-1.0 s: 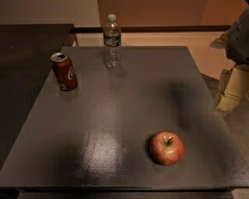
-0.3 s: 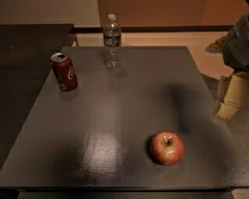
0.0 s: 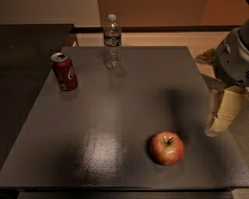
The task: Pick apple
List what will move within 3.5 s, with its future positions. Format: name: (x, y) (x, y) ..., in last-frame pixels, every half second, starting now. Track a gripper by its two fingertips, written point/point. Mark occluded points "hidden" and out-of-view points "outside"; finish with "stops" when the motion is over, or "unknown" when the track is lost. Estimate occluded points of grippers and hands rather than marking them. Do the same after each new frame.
red apple: (167, 148) (167, 148) (167, 148) (167, 147) (166, 144) (165, 139) (163, 116) (161, 96)
robot gripper: (195, 60)/(209, 134) (179, 78)/(196, 157) (169, 93)/(188, 175) (162, 108)/(180, 177) (159, 126)/(169, 163) (159, 120)/(167, 159) (157, 97)/(165, 137) (156, 77)/(162, 117)

